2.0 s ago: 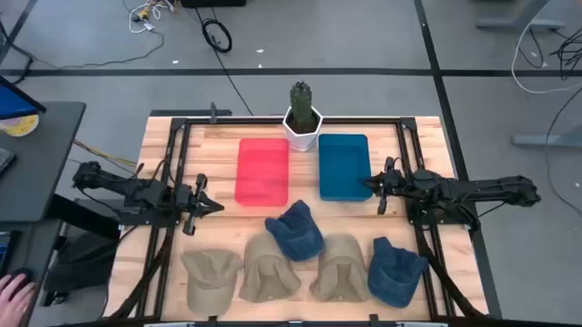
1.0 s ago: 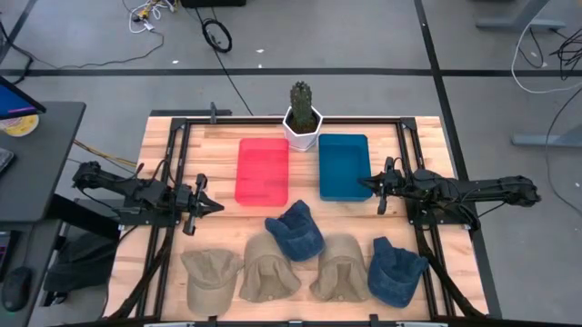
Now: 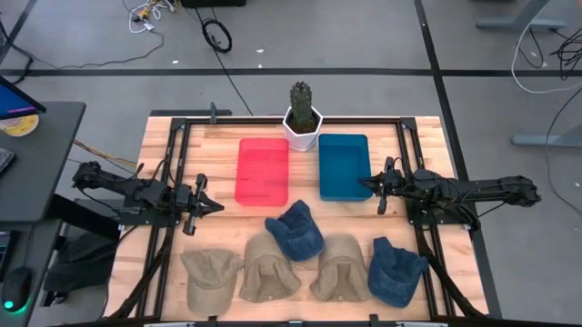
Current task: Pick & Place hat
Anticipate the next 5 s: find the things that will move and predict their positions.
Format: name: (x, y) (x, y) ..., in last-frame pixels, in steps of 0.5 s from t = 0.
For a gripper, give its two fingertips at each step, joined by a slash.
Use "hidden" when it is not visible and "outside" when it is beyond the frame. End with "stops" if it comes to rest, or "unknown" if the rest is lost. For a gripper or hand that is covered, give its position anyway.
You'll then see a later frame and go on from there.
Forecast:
robot's right gripper: (358, 181)/(358, 180) (358, 181)/(358, 180) (358, 181)/(358, 180) (358, 179)/(358, 179) (369, 169)/(369, 169) (387, 188)/(386, 187) (394, 195)/(393, 194) (391, 188)/(390, 188) (406, 178)/(406, 177) (406, 179)/(405, 178) (401, 183)/(400, 182)

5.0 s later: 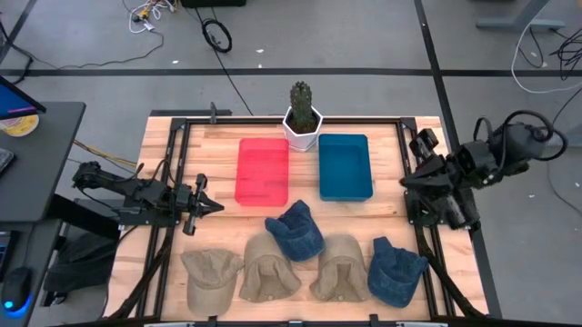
robot's right gripper: (401, 183)/(400, 182) (398, 175)/(398, 174) (384, 199)/(385, 198) (377, 196)/(378, 195) (395, 193)/(395, 192) (354, 230)/(354, 229) (342, 239)/(342, 239) (323, 263)/(323, 262) (315, 272)/(315, 272) (311, 278)/(311, 277) (318, 272)/(318, 271)

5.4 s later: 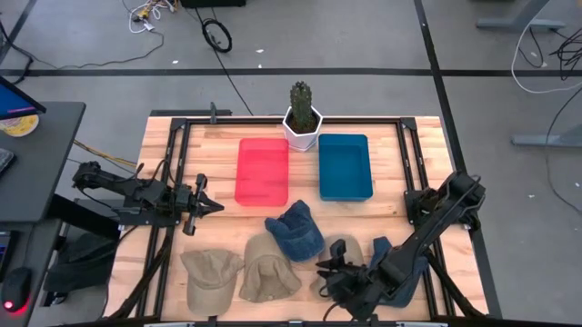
blue denim cap: (296, 232) (296, 232) (294, 229) (291, 226) (303, 209) (316, 192) (328, 174) (349, 163) (350, 164) (349, 169) (349, 169)
robot's right gripper: (318, 271)/(317, 263) (316, 270)/(311, 249) (309, 252)/(307, 236) (306, 244)/(306, 243) (309, 237)/(309, 236) (318, 213)/(318, 213) (341, 183)/(341, 183) (357, 168)/(357, 168) (355, 173)/(355, 173) (354, 179)/(355, 175) (353, 188)/(359, 176)

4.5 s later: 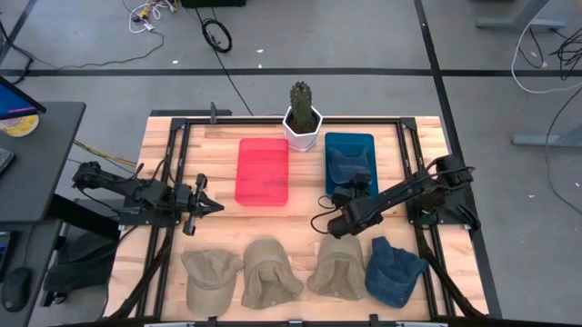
blue denim cap: (396, 272) (396, 272) (396, 272) (396, 272) (396, 272) (395, 273) (391, 274) (394, 269) (385, 251) (369, 220) (356, 181)
robot's right gripper: (354, 179)/(355, 175) (353, 188)/(359, 176) (359, 215)/(363, 205) (379, 249)/(383, 241) (387, 275)/(391, 266) (394, 281)/(398, 272) (392, 281)/(394, 276) (398, 273)/(398, 273) (390, 255)/(390, 254) (373, 223)/(373, 223) (363, 180)/(363, 180)

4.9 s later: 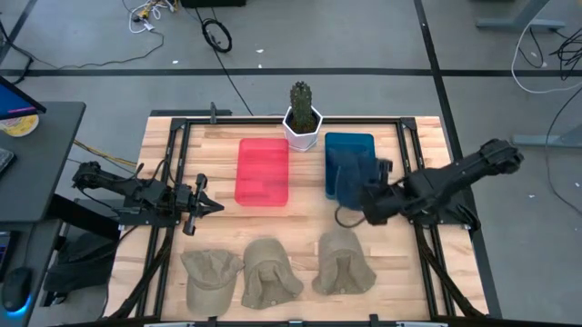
blue denim cap: (357, 183) (352, 174) (348, 169) stops
robot's right gripper: (365, 188)/(365, 188) (357, 167)/(358, 167) (355, 178)/(355, 178) (352, 181)/(352, 180) (344, 177)/(345, 170) (334, 162)/(334, 161) (332, 168)/(332, 168) (333, 164)/(333, 164) (359, 159)/(359, 159) (360, 165)/(360, 165) (358, 165)/(358, 165)

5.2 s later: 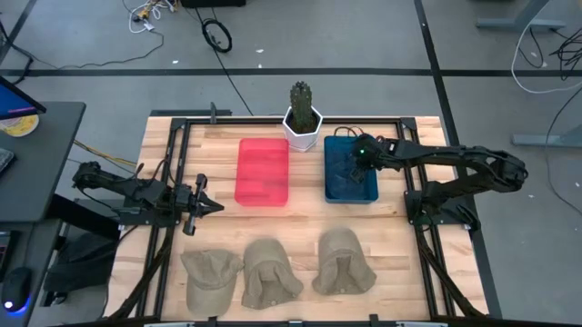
robot's left gripper: (225, 207)/(225, 209) (225, 207)/(224, 209) (225, 207)/(225, 209) (225, 207)/(224, 209) (225, 207)/(225, 209) (225, 207)/(224, 209) (225, 207)/(225, 209) (223, 205)/(222, 206) (214, 207)/(214, 208) (212, 217)/(211, 218) (217, 230)/(216, 230)
robot's right gripper: (357, 161)/(357, 161) (350, 148)/(351, 147) (324, 186)/(324, 185) (353, 206)/(353, 204) (371, 202)/(371, 200) (379, 201)/(379, 199) (369, 204)/(368, 202) stops

